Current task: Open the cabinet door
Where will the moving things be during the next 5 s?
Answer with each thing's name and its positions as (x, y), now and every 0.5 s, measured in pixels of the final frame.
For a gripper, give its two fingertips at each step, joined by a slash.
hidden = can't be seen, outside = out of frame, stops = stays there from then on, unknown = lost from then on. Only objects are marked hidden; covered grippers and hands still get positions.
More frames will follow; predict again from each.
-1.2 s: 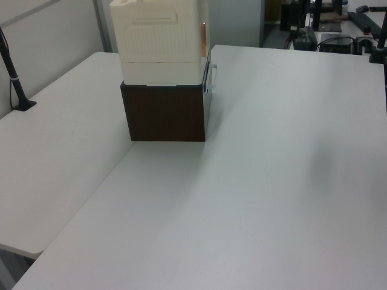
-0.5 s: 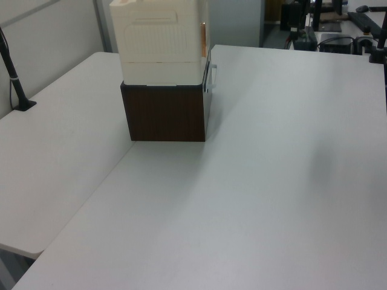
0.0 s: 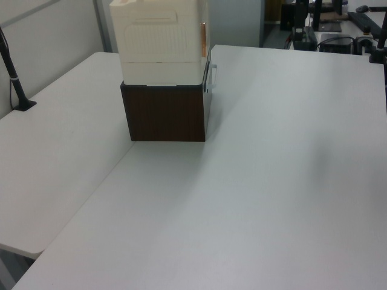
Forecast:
cream cabinet door: (204, 27) (204, 27) (204, 27) (204, 27) (204, 27) (204, 27) (204, 27) (204, 27) (206, 27) (212, 26) (227, 22)
gripper: (300, 31)/(297, 42) (286, 22)/(289, 34) (259, 16)/(260, 27) (237, 22)/(235, 28) (218, 27)/(216, 32) (206, 27)/(203, 32) (202, 30)/(201, 32) (202, 30)/(201, 32) (207, 30)/(206, 32) (214, 30)/(213, 31) (251, 20)/(248, 25)

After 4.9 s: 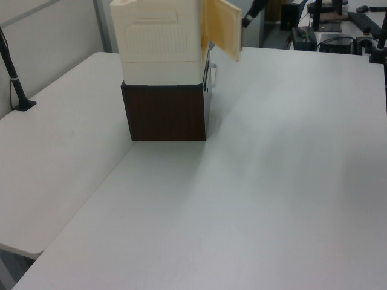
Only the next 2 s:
cream cabinet door: (223, 24) (239, 15) (243, 9) (241, 6) (241, 6)
gripper: (240, 23)/(237, 28) (281, 7)/(279, 13) outside/(298, 1) outside/(305, 0) (306, 6)/(300, 11)

